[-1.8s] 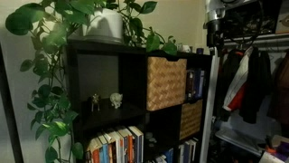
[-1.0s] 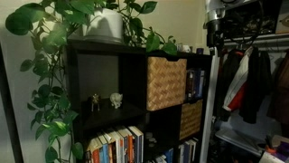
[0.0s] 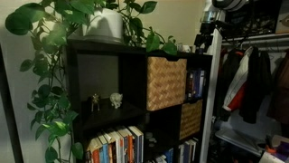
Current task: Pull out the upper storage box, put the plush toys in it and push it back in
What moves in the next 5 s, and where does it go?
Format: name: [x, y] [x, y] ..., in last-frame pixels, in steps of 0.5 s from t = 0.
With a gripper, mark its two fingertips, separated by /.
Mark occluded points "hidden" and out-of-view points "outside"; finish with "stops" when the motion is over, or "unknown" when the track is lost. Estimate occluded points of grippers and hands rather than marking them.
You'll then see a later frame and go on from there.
gripper: [205, 53]/[197, 53] [204, 53]/[197, 53] [192, 53]/[189, 54] [187, 54]/[186, 56] [183, 56]/[182, 58] [177, 56]/[177, 60] [173, 57]/[175, 62] [171, 61]/[172, 66] [170, 64]/[172, 70] [171, 64]/[176, 69] [176, 65]/[183, 68]

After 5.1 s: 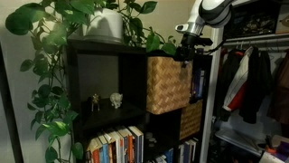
gripper: [176, 64]/[183, 68] [175, 58]/[179, 62] [180, 48]/[181, 53] [185, 43]/[184, 49] [184, 43]/[182, 48] [180, 44]/[178, 49] [178, 47]/[175, 51] [177, 47]/[176, 49] [178, 44]/[178, 45] [179, 48]/[179, 50] [177, 54]/[177, 55]

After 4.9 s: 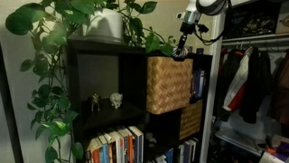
gripper: [178, 53]/[178, 54] [175, 53]/[175, 56] [175, 49]/[176, 53] [182, 45]/[181, 49] [189, 42]/[186, 46] [189, 42]/[186, 46] [193, 43]/[188, 47] [193, 47]/[186, 51] [189, 49]/[184, 52] [187, 50]/[185, 52] [185, 49]/[184, 50]

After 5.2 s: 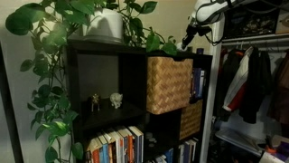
white plush toy: [182, 46] [181, 46] [181, 47] [182, 50] [181, 55] [180, 56] [180, 59] stops
gripper: [184, 48]/[184, 49] [184, 48]/[183, 48] [185, 49]/[184, 49] [184, 52]/[184, 52] [183, 58]/[183, 58] [182, 56]/[181, 57] [184, 50]/[183, 52] [187, 48]/[185, 48] [188, 47]/[186, 48] [188, 47]/[185, 49] [193, 48]/[189, 49]

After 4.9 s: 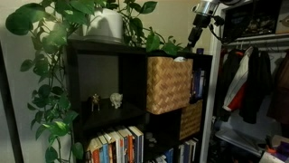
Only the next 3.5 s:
white plush toy: [180, 61] [180, 61] [180, 61] [179, 61] [177, 61] [175, 61] stops
gripper: [192, 47]/[188, 48] [194, 56]/[189, 57] [189, 63]/[186, 64] [183, 66]/[183, 66] [180, 66]/[180, 66] [177, 66]/[177, 66] stops

